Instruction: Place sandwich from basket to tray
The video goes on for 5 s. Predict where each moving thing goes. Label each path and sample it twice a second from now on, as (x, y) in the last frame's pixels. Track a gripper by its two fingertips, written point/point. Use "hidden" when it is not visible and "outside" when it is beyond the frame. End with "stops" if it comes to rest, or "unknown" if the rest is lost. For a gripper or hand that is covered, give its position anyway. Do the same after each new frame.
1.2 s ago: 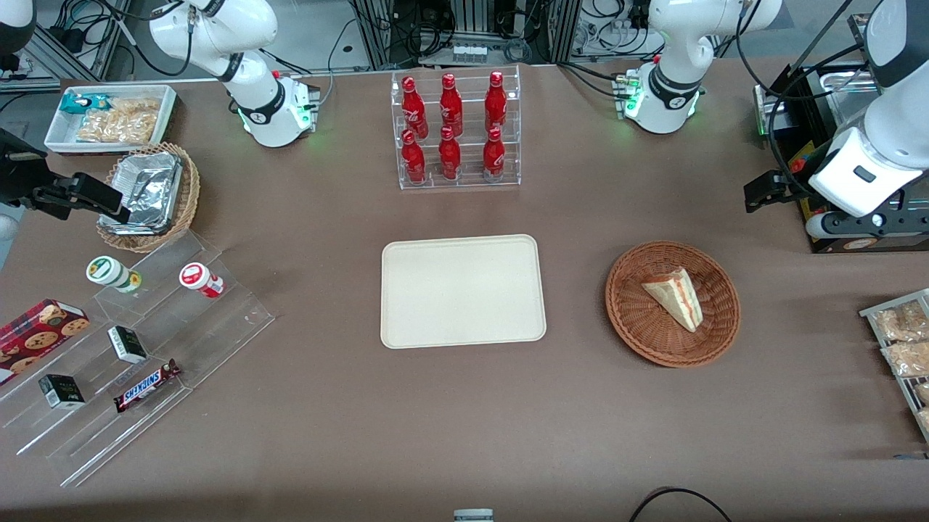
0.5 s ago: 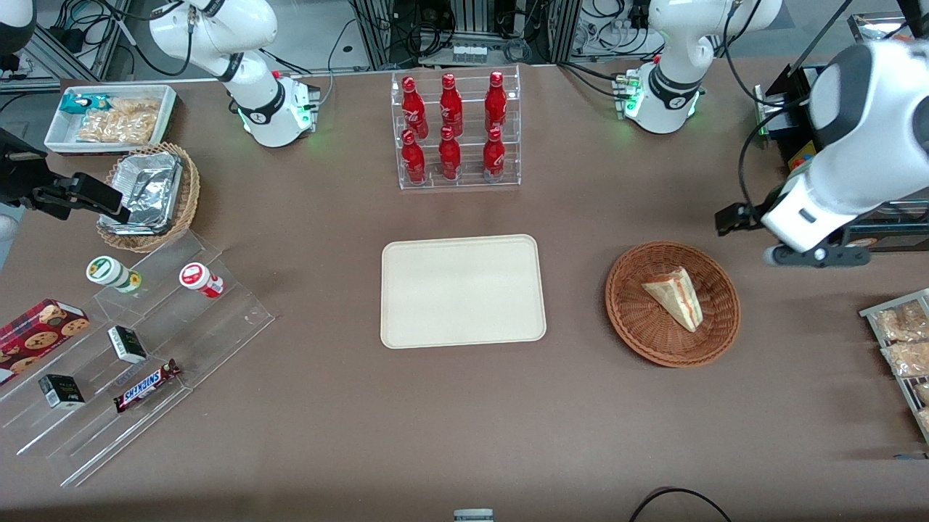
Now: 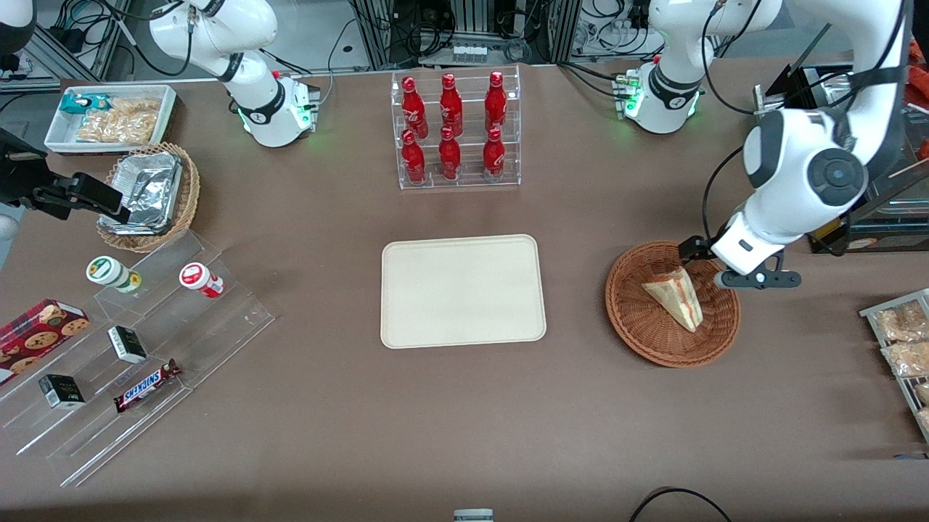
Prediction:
triangular sandwich: (675, 297) (675, 297) (675, 298) (676, 301) (674, 302) (648, 300) (572, 301) (512, 301) (486, 297) (471, 292) (460, 289)
gripper: (686, 261)/(731, 261) (662, 281)/(697, 264) (665, 290)/(693, 267) (661, 293)/(687, 268) (668, 292)/(677, 283) (646, 282)/(654, 279) (567, 276)/(574, 274) (505, 281)/(512, 280) (471, 278)/(477, 277) (460, 275)/(466, 273) (450, 273)/(467, 269)

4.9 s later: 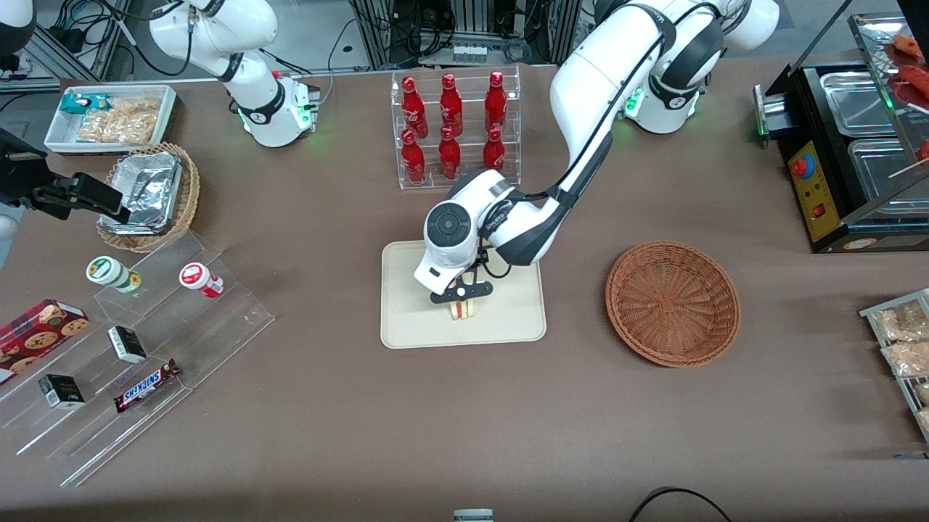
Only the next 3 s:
gripper: (453, 271)/(464, 269) (445, 271)/(482, 265) (500, 285)/(543, 271) (576, 287)/(621, 276) (651, 259)/(701, 254) (717, 228)/(770, 228) (769, 209)/(827, 209)

